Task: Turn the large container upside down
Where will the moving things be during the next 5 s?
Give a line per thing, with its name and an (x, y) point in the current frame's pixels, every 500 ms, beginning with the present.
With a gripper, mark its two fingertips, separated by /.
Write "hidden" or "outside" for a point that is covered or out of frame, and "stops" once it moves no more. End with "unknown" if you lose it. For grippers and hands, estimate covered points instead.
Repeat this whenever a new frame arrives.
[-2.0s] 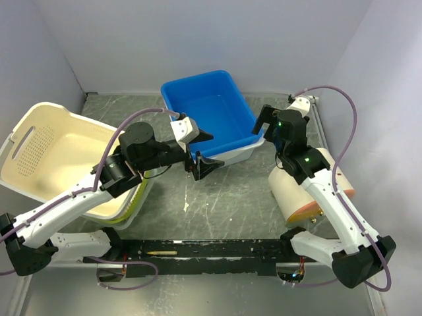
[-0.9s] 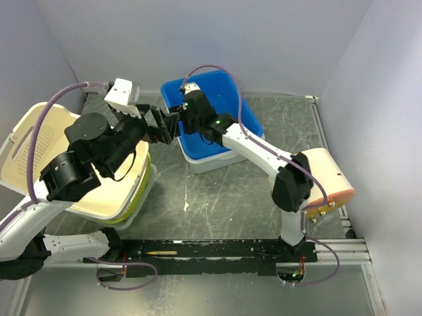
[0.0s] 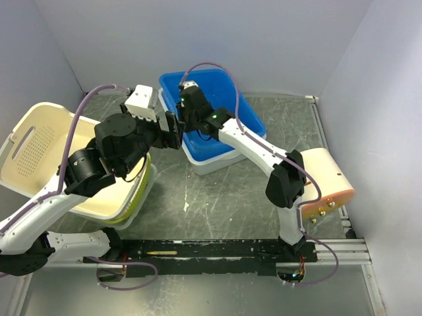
blue plastic tub: (212, 115) (195, 115) (201, 86) (256, 68) (286, 93) (266, 101) (260, 110) (282, 107) (267, 108) (248, 110) (262, 110)
white plastic tub: (212, 126) (206, 126) (207, 126) (208, 125) (206, 125) (202, 127) (198, 128) (198, 128) (198, 128) (190, 129) (189, 129)
robot's left gripper: (156, 116)/(184, 123) (154, 110)/(182, 117) (160, 105)/(187, 114) (201, 121)/(224, 131) (196, 144)/(216, 150) (174, 139)/(197, 144) (167, 116)/(193, 120) (174, 120)/(199, 126) (186, 124)/(209, 131) (182, 114)/(207, 121) (186, 117)/(211, 124)
robot's right gripper: (179, 125)/(183, 124) (175, 112)/(179, 111) (199, 79)/(204, 78) (267, 52)/(271, 53) (288, 80)/(292, 81) (272, 88)/(274, 90) (271, 89)/(272, 91) (294, 94)/(295, 95) (272, 93)/(274, 95) (256, 92)/(256, 94) (282, 94)/(282, 97)

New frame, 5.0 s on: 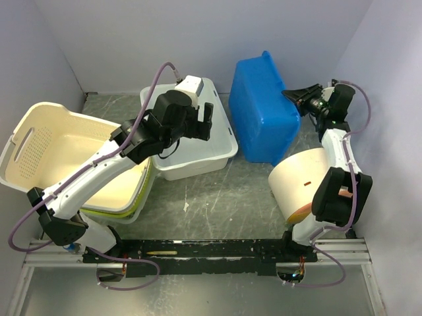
blue plastic tub: (264, 110) (271, 110) (274, 111) (278, 112) (288, 127) (292, 128) (293, 128) (293, 128) (294, 128) (300, 128) (303, 128)
robot's left gripper: (186, 117)/(211, 124) (190, 119)/(214, 127) (192, 121)/(217, 129) (192, 121)/(217, 129) (192, 121)/(217, 130) (191, 121)/(216, 129) (188, 121)/(214, 129) (190, 122)/(215, 130) stops
robot's right gripper: (283, 94)/(284, 97) (298, 95)/(307, 108) (302, 95)/(320, 109) (310, 100)/(332, 114) (312, 100)/(335, 113) (261, 91)/(286, 97) (243, 119)/(265, 123) (258, 120)/(280, 123) (243, 115)/(265, 120) (255, 128)/(276, 131) (229, 105)/(250, 107)

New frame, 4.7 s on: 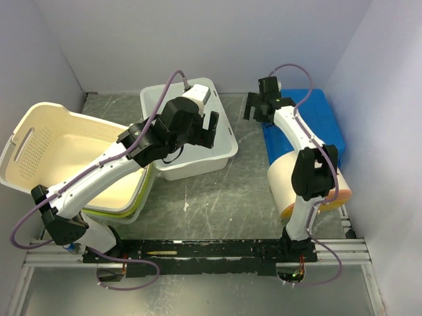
white plastic tub: (189, 129) (196, 125) (203, 122) (214, 119) (234, 117) (231, 118) (227, 118) (227, 118) (228, 118) (228, 118) (222, 118)
robot's left gripper: (190, 124)/(215, 132) (191, 126)/(216, 134) (192, 127)/(216, 135) (196, 128)/(220, 136) (199, 150)/(220, 158) (198, 156)/(217, 165) (192, 152)/(213, 160) (186, 139)/(207, 144) (194, 127)/(216, 129) (204, 97)/(228, 96) (214, 105)/(228, 105)
robot's right gripper: (248, 118)/(270, 122) (216, 113)/(237, 113) (225, 125)/(228, 124) (252, 107)/(257, 106) (245, 101)/(250, 99) (218, 104)/(234, 99) (206, 100)/(225, 98) (205, 92)/(227, 92) (256, 81)/(277, 88) (261, 87)/(280, 96) (265, 89)/(284, 98)

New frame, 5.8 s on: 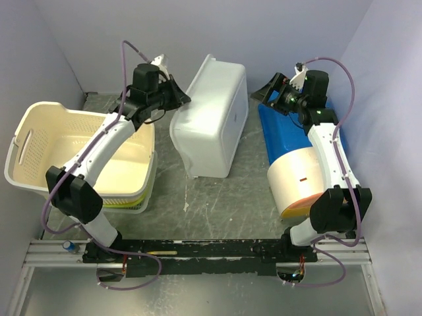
white plastic tub: (211, 117) (208, 119) (204, 121) (201, 123) (206, 122) (211, 121) (211, 120) (211, 120) (215, 120) (216, 120) (222, 120)
robot's left gripper: (189, 100)/(190, 100) (184, 102)/(189, 99) (169, 104)/(185, 96) (159, 101)/(178, 97) (166, 101)/(187, 99) (140, 84)/(164, 86) (135, 95)/(160, 95) (127, 98)/(152, 97) (133, 100)/(157, 98) (133, 105)/(156, 103) (128, 110)/(152, 107)
robot's right gripper: (252, 95)/(266, 103) (253, 95)/(267, 104) (255, 115)/(272, 124) (230, 125)/(249, 130) (198, 139)/(218, 138) (213, 142)/(233, 149) (167, 106)/(189, 109) (156, 120)/(176, 123) (171, 112)/(192, 115) (159, 106)/(179, 108) (177, 105)/(198, 109)

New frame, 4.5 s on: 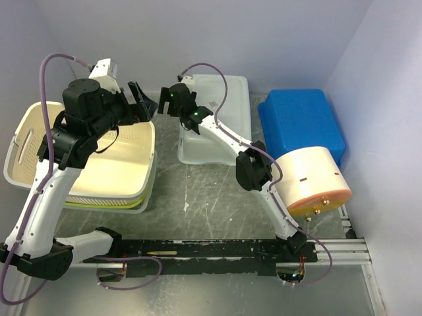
white plastic tub: (216, 120) (223, 120) (223, 120) (225, 120) (228, 120) stops
large cream perforated basket: (82, 154) (82, 154) (82, 154) (82, 154) (82, 154) (82, 154) (82, 154) (82, 151) (82, 138) (82, 125) (128, 84)
robot's left gripper: (132, 106)/(156, 104) (127, 111)/(152, 107) (122, 116)/(147, 111) (114, 118)/(140, 113) (110, 116)/(136, 110) (87, 119)/(115, 107) (77, 126)/(100, 110) (89, 127)/(102, 112) (95, 120)/(97, 116) (93, 98)/(93, 98) (129, 69)/(130, 69)
robot's right gripper: (161, 106)/(181, 108) (177, 106)/(198, 109) (166, 113)/(187, 111) (169, 116)/(191, 113) (176, 119)/(197, 115) (193, 110)/(218, 105) (214, 117)/(237, 116) (207, 123)/(228, 123) (204, 130)/(225, 130) (203, 125)/(225, 126) (235, 107)/(260, 112)

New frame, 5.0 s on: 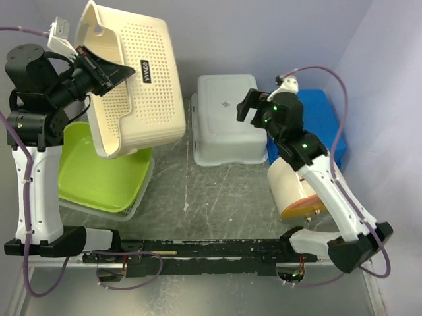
large cream perforated basket: (132, 80) (204, 107) (210, 164) (209, 177) (208, 185) (207, 194) (209, 183) (209, 182) (209, 182) (212, 181) (214, 178)
robot's left gripper: (133, 70)/(134, 70) (191, 99)/(191, 99) (206, 149)/(206, 148) (202, 170)/(202, 170) (203, 179)/(203, 178) (205, 172)/(209, 171) (187, 132)/(199, 128) (149, 125)/(165, 116) (142, 139)/(159, 134) (144, 145)/(160, 143) (143, 173)/(160, 175)
robot's right gripper: (239, 105)/(265, 110) (264, 90)/(292, 99) (272, 82)/(301, 93) (222, 116)/(243, 104) (225, 141)/(228, 121) (226, 159)/(227, 143) (225, 148)/(235, 135) (196, 152)/(203, 137) (197, 159)/(199, 154) (204, 154)/(204, 154) (212, 148)/(212, 148)

